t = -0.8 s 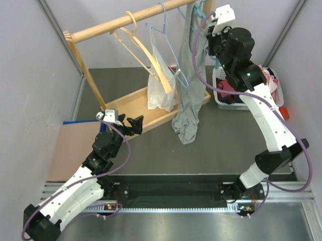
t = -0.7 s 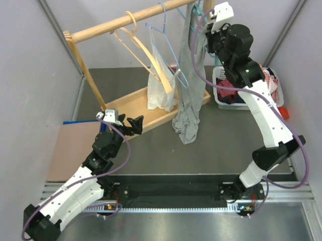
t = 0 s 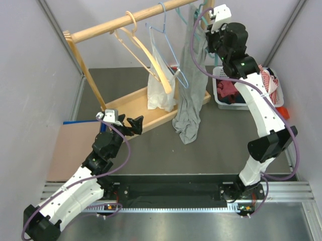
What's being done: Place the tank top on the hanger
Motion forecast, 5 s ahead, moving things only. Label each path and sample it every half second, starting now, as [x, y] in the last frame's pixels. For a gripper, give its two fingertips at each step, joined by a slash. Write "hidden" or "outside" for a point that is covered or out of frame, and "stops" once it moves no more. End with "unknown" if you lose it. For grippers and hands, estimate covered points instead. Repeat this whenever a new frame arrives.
grey tank top: [192, 79] [193, 79] [194, 79] [195, 76] [195, 75] [195, 74] [196, 65] [196, 57] [195, 59] [195, 61] [196, 62]
white garment: [161, 83] [161, 83] [161, 83] [161, 83] [161, 83] [161, 83] [162, 83] [165, 89] [164, 82] [163, 84] [163, 84]
wooden hanger: [143, 54] [143, 54] [143, 54] [143, 54] [143, 54] [143, 54] [143, 54] [143, 54] [142, 56] [138, 57] [135, 56]
robot's right gripper: [208, 36]/[209, 36] [206, 42]/[229, 36] [201, 87]/[220, 82] [180, 124]/[195, 123] [178, 123]/[194, 124] [189, 124]/[189, 124] [189, 101]/[190, 101] [186, 79]/[189, 79] [179, 86]/[195, 86] [187, 102]/[203, 100] [206, 117]/[223, 116]

